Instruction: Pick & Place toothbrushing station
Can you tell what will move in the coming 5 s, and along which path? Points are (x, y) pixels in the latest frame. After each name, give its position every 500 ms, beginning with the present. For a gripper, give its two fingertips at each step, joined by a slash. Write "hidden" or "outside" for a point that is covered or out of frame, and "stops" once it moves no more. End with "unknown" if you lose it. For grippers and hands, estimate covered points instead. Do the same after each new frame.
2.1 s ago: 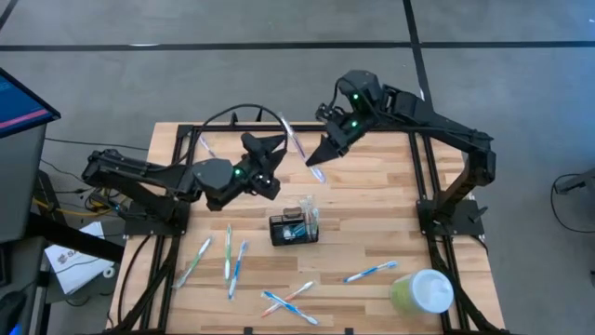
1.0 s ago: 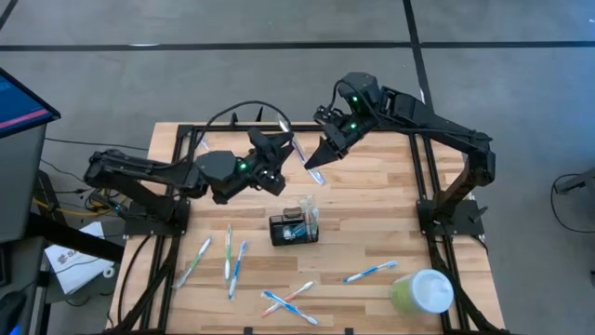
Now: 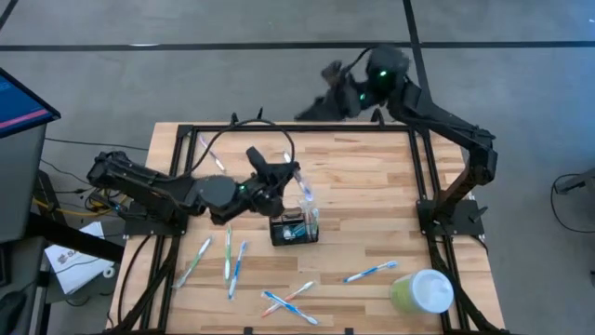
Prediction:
robot's left gripper: (299, 162)/(299, 163) (294, 174)/(295, 176) (296, 188)/(296, 189) (297, 186)/(297, 187) (298, 180)/(298, 181) (298, 182)/(298, 183) (297, 182)/(297, 183) (277, 198)/(278, 205) (281, 162)/(282, 172) (296, 174)/(294, 183) (301, 176)/(300, 184)
robot's right gripper: (299, 121)/(295, 122) (308, 128)/(298, 120) (291, 167)/(289, 152) (292, 179)/(289, 163) (283, 183)/(281, 168) (284, 188)/(283, 173) (284, 184)/(284, 180) (285, 175)/(285, 175) (287, 183)/(287, 182) (298, 190)/(298, 189) (298, 190)/(298, 190)

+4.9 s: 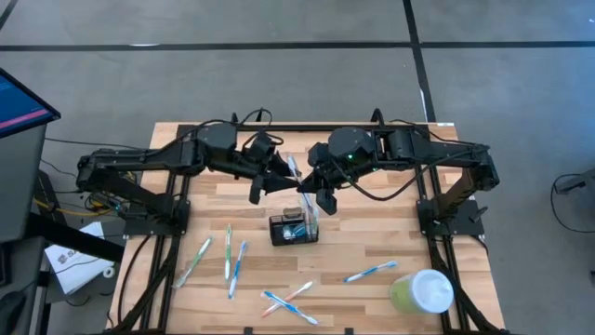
wrapped lavender toothbrush: (300, 186) (302, 188) (282, 199) (286, 216) (280, 223) (278, 224) (278, 226) (279, 227) (282, 230) stops
robot's left gripper: (301, 175)/(300, 184) (302, 181)/(302, 181) (284, 194)/(284, 194) (287, 217)/(287, 217) (279, 220)/(279, 220) (279, 221)/(280, 222) (277, 223)/(277, 223) (274, 224)/(277, 229) (262, 218)/(269, 234) (237, 195)/(247, 202) (215, 176)/(227, 175)
robot's right gripper: (298, 190)/(298, 190) (299, 190)/(299, 190) (308, 200)/(307, 181) (314, 208)/(312, 182) (318, 218)/(314, 192) (314, 215)/(312, 188) (313, 214)/(311, 187) (313, 211)/(311, 185) (311, 207)/(310, 181) (309, 199)/(310, 174) (309, 193)/(310, 169)

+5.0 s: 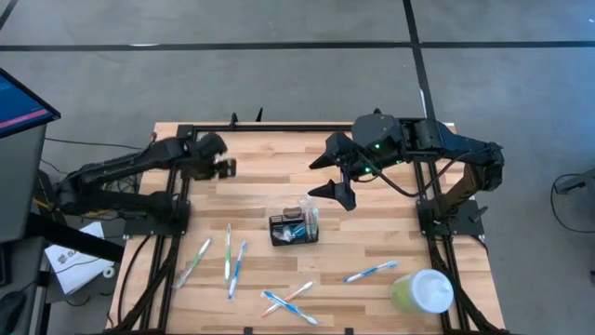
wrapped purple toothbrush: hidden (212, 154) (214, 153) (219, 151) (226, 149) (238, 140) (247, 144) (254, 155) (262, 167) (268, 167) (267, 170)
robot's left gripper: (215, 176)/(227, 175) (214, 167)/(225, 164) (215, 165)/(226, 161) (217, 168)/(224, 167) (227, 163)/(227, 163) (247, 153)/(247, 153) (270, 187)/(270, 187) (271, 194)/(271, 194) stops
robot's right gripper: (309, 193)/(310, 169) (308, 193)/(309, 169) (311, 195)/(313, 170) (311, 195)/(313, 170) (311, 195)/(313, 171) (293, 185)/(295, 162) (276, 193)/(277, 173) (269, 188)/(274, 171) (263, 185)/(266, 171) (259, 188)/(262, 176) (263, 184)/(264, 183)

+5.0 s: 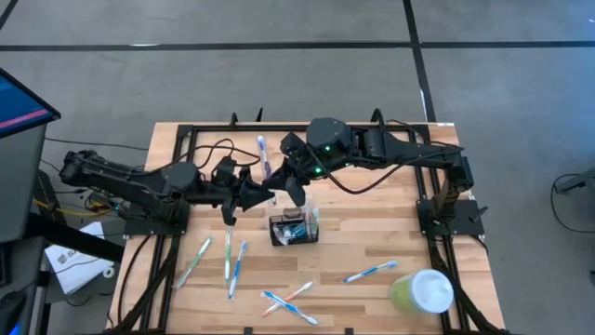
wrapped purple toothbrush: (267, 170) (277, 188) (283, 189) (287, 188) (288, 189) (289, 191) (272, 199) (272, 216) (276, 221) stops
robot's left gripper: (275, 193)/(275, 195) (265, 173)/(263, 182) (286, 178)/(285, 188) (285, 177)/(282, 187) (294, 180)/(293, 188) (291, 180)/(291, 181) (275, 185)/(275, 185) (273, 201)/(273, 201) (279, 211)/(279, 211) (281, 218)/(281, 218) (281, 219)/(282, 220)
robot's right gripper: (263, 184)/(264, 183) (277, 201)/(277, 200) (281, 204)/(281, 203) (284, 204)/(284, 203) (284, 203)/(284, 202) (285, 206)/(286, 204) (290, 225)/(292, 210) (295, 239)/(294, 220) stops

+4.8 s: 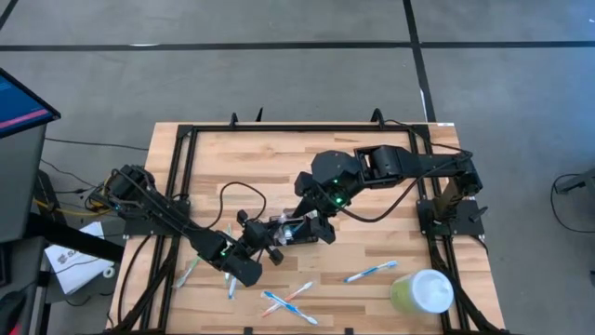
wrapped blue toothbrush: (237, 270) (237, 270) (237, 270) (237, 270) (237, 270) (237, 270) (237, 270) (235, 268) (245, 233) (259, 215) (274, 210)
robot's left gripper: (282, 220)/(282, 220) (277, 217)/(277, 218) (276, 222)/(281, 227) (266, 213)/(274, 226) (237, 242)/(242, 252) (231, 252)/(239, 259) (234, 253)/(243, 261) (234, 253)/(238, 257) (250, 238)/(251, 238) (259, 176)/(259, 176) (283, 196)/(283, 196)
robot's right gripper: (293, 237)/(294, 218) (293, 237)/(293, 218) (293, 236)/(293, 217) (292, 238)/(291, 219) (292, 241)/(292, 217) (292, 243)/(292, 224) (307, 219)/(302, 205) (306, 220)/(301, 206) (305, 218)/(301, 204) (303, 210)/(299, 197) (302, 207)/(299, 195)

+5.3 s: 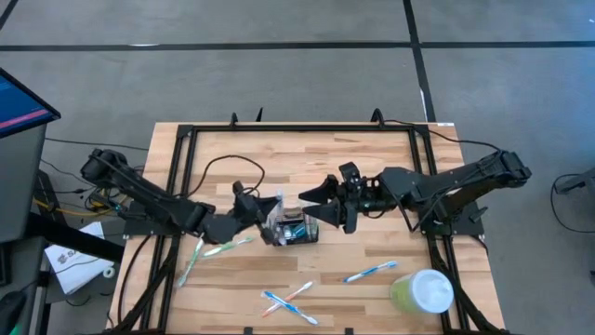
robot's left gripper: (280, 196)/(281, 196) (266, 197)/(266, 197) (268, 203)/(268, 203) (273, 209)/(273, 209) (275, 212)/(275, 212) (272, 208)/(276, 214) (254, 214)/(258, 225) (227, 243)/(229, 254) (213, 239)/(216, 251) (217, 242)/(219, 255) (218, 248)/(219, 250)
robot's right gripper: (302, 209)/(299, 197) (302, 211)/(299, 198) (301, 209)/(298, 197) (300, 207)/(297, 195) (299, 208)/(297, 196) (299, 209)/(297, 196) (300, 213)/(297, 200) (300, 211)/(297, 198) (298, 199)/(297, 187) stops

